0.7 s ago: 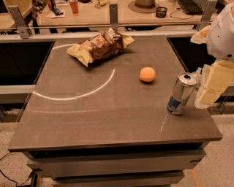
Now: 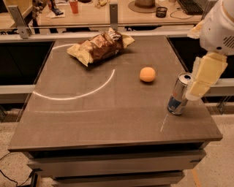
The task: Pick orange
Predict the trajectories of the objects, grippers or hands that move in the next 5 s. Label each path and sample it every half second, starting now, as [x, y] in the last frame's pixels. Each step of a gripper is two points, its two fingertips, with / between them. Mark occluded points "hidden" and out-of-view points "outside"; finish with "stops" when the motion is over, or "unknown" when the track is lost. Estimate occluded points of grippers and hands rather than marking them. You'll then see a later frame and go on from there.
orange: [147, 75] [147, 75] [147, 75] [147, 75] [147, 75] [147, 75] [147, 75] [147, 75] [148, 70] [150, 61] [151, 44]
robot gripper with yellow fingers: [191, 98]/[189, 35] [175, 82]/[177, 29] [162, 76]/[166, 32] [151, 78]/[157, 41] [148, 84]/[154, 51] [149, 86]/[154, 55] [148, 88]/[153, 58] [145, 88]/[150, 64] [146, 81]/[149, 63] [147, 70]/[150, 54] [147, 54]/[151, 38]

